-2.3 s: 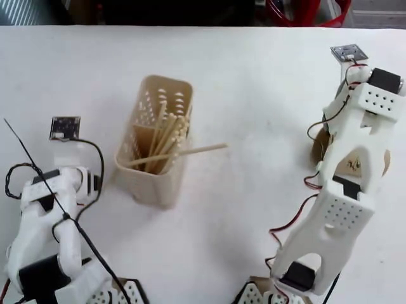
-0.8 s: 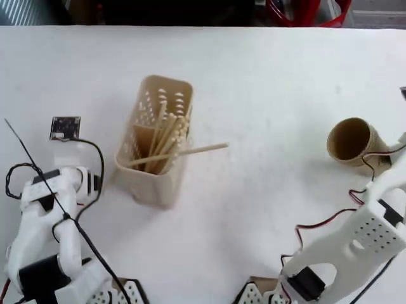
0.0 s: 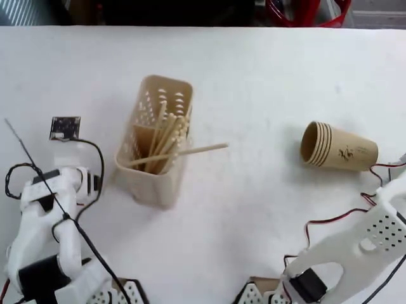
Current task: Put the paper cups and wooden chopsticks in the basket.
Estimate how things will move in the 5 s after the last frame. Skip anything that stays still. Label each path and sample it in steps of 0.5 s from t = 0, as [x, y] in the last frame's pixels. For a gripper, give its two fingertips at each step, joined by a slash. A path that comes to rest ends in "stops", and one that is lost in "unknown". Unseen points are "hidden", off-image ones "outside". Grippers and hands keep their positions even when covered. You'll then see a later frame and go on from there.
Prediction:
stack of brown paper cups: [338, 147] [338, 148] [339, 149] [339, 150] [321, 137] [304, 124] [298, 119] [295, 117] [292, 115] [261, 105] [222, 93]
right gripper: [391, 176]/[400, 167] [363, 168]/[376, 157] [335, 161]/[352, 148] [306, 153]/[327, 139] [318, 153]/[341, 140] [330, 153]/[354, 142] [323, 147]/[346, 133] [311, 140]/[334, 122] [299, 133]/[321, 110] [270, 113]/[289, 92] [237, 90]/[251, 73]

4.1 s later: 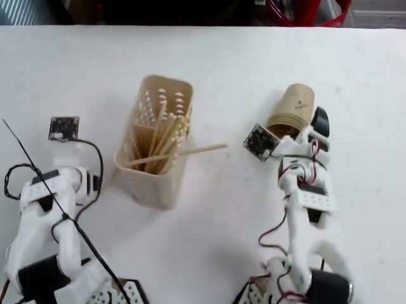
stack of brown paper cups: [291, 115] [253, 103] [215, 91] [176, 79] [153, 97] [160, 93] [163, 89] [161, 85] [159, 79] [157, 72] [153, 84]
right gripper: [296, 131]/[318, 108] [263, 108]/[281, 88] [230, 85]/[244, 69] [197, 62]/[206, 50] [176, 88]/[185, 79] [183, 85]/[192, 76] [185, 81]/[194, 73] [182, 77]/[191, 69] [180, 71]/[188, 63] [177, 66]/[185, 58] [172, 76]/[180, 68]

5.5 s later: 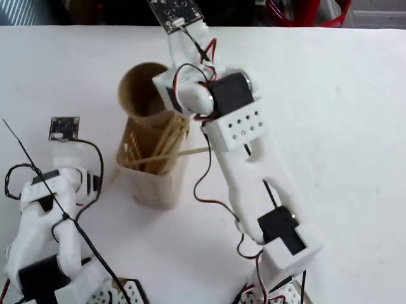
stack of brown paper cups: [149, 95] [163, 101] stops
wooden chopstick: [123, 160] [123, 160] [123, 160] [123, 160] [123, 159] [114, 149] [80, 117] [91, 85] [108, 63] [144, 79] [164, 102]
left gripper: [81, 177]/[74, 177] [81, 177]/[74, 177] [71, 157]/[62, 156] [62, 138]/[51, 132] [118, 178]/[103, 164] [115, 174]/[102, 165] [78, 141]/[71, 139] [91, 119]/[83, 118] [108, 104]/[99, 103] [142, 121]/[134, 120] [161, 138]/[144, 133]
right gripper: [167, 87]/[176, 79] [171, 96]/[180, 89] [185, 86]/[207, 76] [275, 132]/[294, 127] [289, 192]/[303, 188] [288, 197]/[301, 193] [290, 198]/[303, 194] [291, 196]/[303, 193] [291, 196]/[302, 194] [288, 203]/[298, 201] [284, 210]/[295, 208]

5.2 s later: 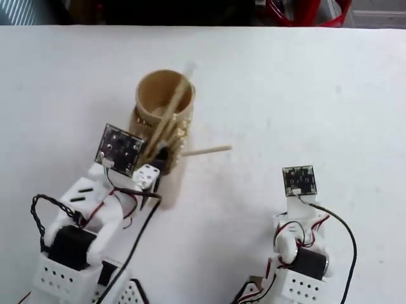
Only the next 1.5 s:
wooden chopstick: [168, 114] [169, 129] [168, 136] [167, 141]
left gripper: [165, 146]/[142, 137] [165, 138]/[138, 130] [121, 130]/[91, 127] [86, 123]/[53, 125]

